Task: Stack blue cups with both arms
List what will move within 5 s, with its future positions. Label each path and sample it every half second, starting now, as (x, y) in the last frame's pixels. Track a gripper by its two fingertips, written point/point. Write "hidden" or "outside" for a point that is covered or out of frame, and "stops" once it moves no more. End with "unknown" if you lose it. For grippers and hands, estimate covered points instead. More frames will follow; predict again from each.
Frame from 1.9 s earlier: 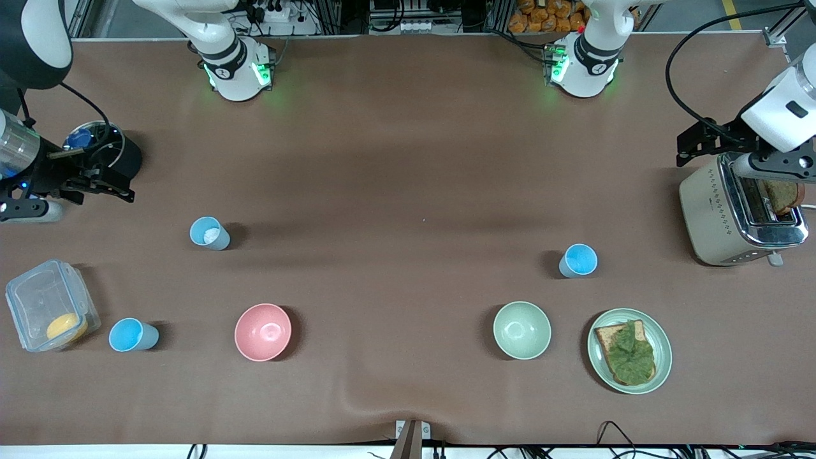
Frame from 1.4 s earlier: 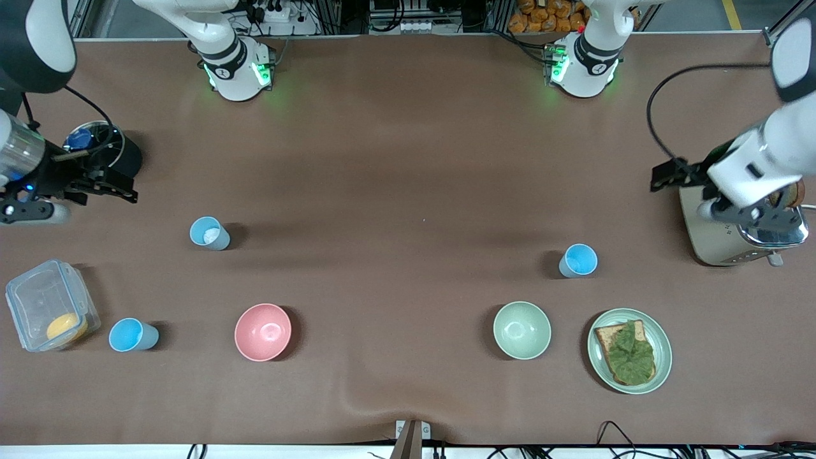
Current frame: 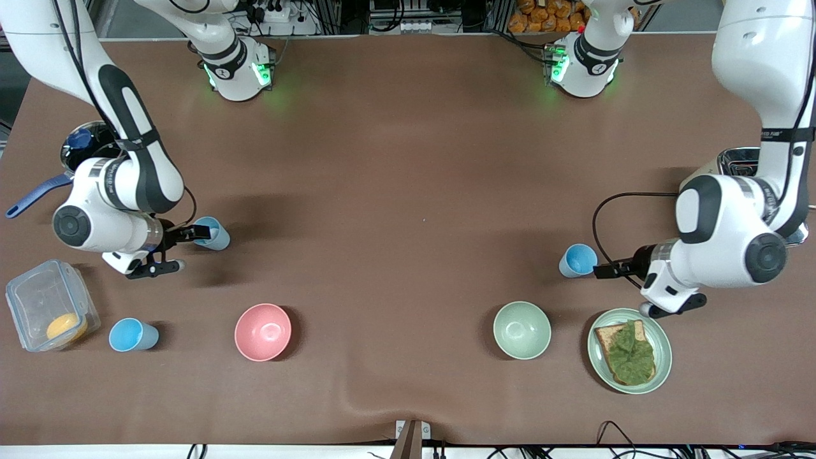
pale blue cup: (209, 233) (209, 233) (209, 229) (255, 220) (343, 219) (398, 220) stops
bright blue cup: (578, 261) (578, 261) (578, 261) (582, 267) (602, 281) (617, 292) (589, 285) (520, 264) (451, 243) (413, 229) (408, 224)
robot's left gripper: (595, 271)/(629, 262) (586, 249)/(618, 241) (578, 265)/(608, 257) (581, 274)/(593, 270) (616, 284)/(617, 283) (638, 288)/(639, 287) (608, 285)/(609, 285) (530, 272)/(531, 271) (442, 239)/(443, 239) (413, 216)/(414, 216) (413, 209)/(414, 208)
robot's right gripper: (175, 241)/(207, 235) (190, 237)/(205, 234) (194, 231)/(195, 231) (238, 222)/(239, 222) (334, 220)/(336, 220) (389, 218)/(391, 218) (369, 223)/(396, 224) (275, 216)/(315, 217) (170, 211)/(212, 207) (120, 214)/(164, 205) (72, 207)/(118, 198)

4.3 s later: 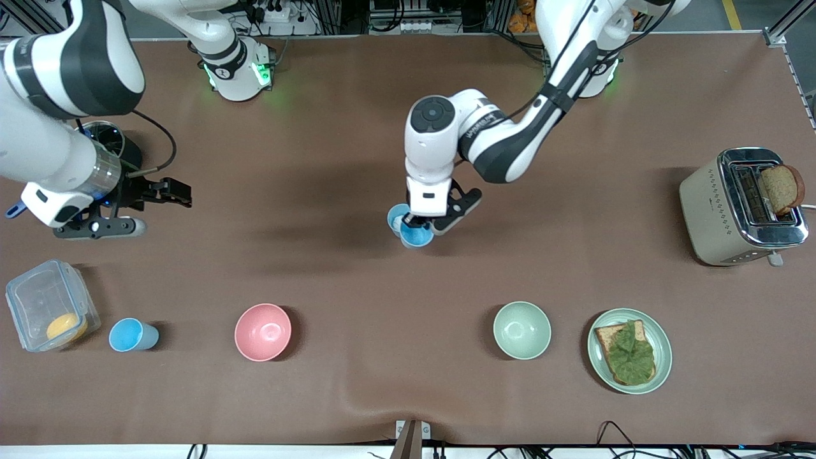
bright blue cup: (416, 232) (411, 226) (405, 221) stops
robot's left gripper: (424, 225)/(424, 225) (412, 209)/(413, 209) (413, 208)/(414, 208) (413, 201)/(414, 200) (415, 202)/(416, 201) (402, 209)/(414, 196) (453, 226)/(486, 201) (645, 220)/(680, 192) (712, 179)/(755, 157) (757, 142)/(808, 128) (734, 135)/(792, 133)
robot's right gripper: (145, 206)/(189, 203) (89, 210)/(134, 201) (54, 208)/(103, 200) (54, 201)/(102, 193) (55, 200)/(103, 192) (61, 199)/(108, 192) (71, 185)/(117, 184) (63, 185)/(110, 185) (59, 185)/(109, 185) stops

